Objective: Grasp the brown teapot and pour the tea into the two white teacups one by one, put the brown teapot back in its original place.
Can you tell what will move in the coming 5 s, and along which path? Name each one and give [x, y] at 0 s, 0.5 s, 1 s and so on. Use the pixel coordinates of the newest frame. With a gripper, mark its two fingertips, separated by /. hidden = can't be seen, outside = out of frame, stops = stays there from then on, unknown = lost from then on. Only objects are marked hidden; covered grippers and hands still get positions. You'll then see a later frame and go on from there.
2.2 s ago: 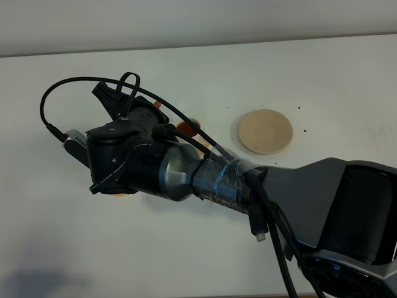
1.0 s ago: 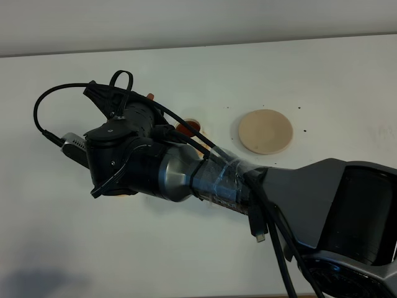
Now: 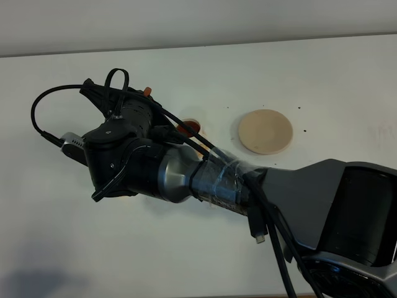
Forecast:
brown teapot: [133, 127] [132, 126] [130, 125] [129, 125] [129, 124] [129, 125] [128, 124] [127, 123] [126, 122] stops
black robot gripper: [149, 101]/[141, 97] [147, 100]/[140, 96] [146, 99]/[138, 96] [144, 98]/[136, 96] [144, 97]/[136, 94] [144, 98]/[136, 95] [142, 97]/[134, 95] [139, 96]/[131, 94] [138, 95]/[130, 93] [136, 95]/[128, 93] [134, 96]/[126, 94]

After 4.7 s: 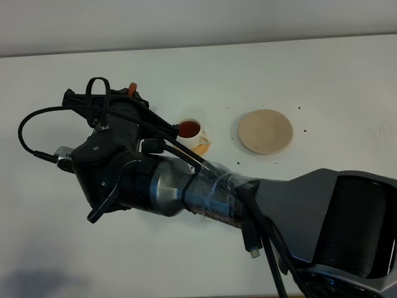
brown teapot: [124, 123] [123, 124] [121, 125] [123, 132] [140, 133] [147, 155] [151, 170] [155, 185] [167, 152] [215, 133] [263, 114]
black robot gripper: [135, 96]/[127, 94] [133, 97]/[125, 95] [130, 98]/[122, 96] [135, 108]/[127, 105] [162, 112]/[155, 107] [175, 150]/[172, 144] [180, 173]/[178, 166] [184, 194]/[185, 187] [197, 166]/[199, 159] [239, 151]/[243, 145] [280, 136]/[286, 131]

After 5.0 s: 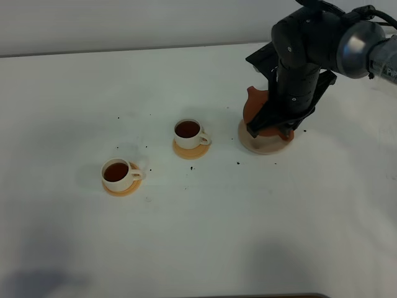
brown teapot: [267, 113] [266, 121] stops
black robot gripper: [283, 135]/[290, 130] [280, 143]/[287, 139] [279, 145]/[287, 140] [279, 145]/[288, 140] outside outside outside outside outside outside outside

